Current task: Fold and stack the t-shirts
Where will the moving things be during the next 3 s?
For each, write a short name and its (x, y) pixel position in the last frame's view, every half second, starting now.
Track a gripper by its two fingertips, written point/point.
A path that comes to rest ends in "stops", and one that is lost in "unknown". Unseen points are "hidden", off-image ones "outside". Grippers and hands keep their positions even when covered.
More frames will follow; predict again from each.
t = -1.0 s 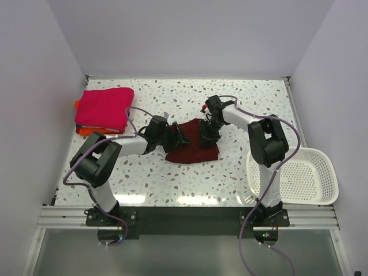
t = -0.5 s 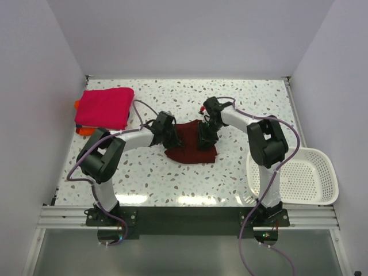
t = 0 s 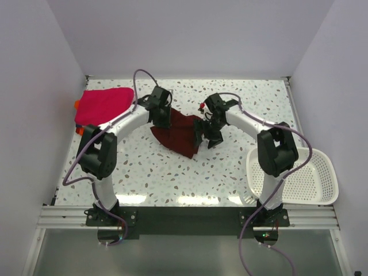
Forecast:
dark red folded t-shirt: (177, 132) (148, 107) (126, 100) (109, 97) (108, 103) stops
robot's left gripper: (168, 127)/(169, 127) (144, 99)/(146, 99) (116, 94)/(117, 93) (98, 90)/(99, 89) (85, 96)/(100, 89) (71, 101)/(90, 93) (105, 97)/(126, 91)
robot's right gripper: (195, 147)/(208, 147) (202, 149)/(216, 150) (206, 154)/(221, 155) (207, 155)/(221, 155) (207, 152)/(222, 153) (205, 145)/(220, 146) (207, 140)/(222, 141)

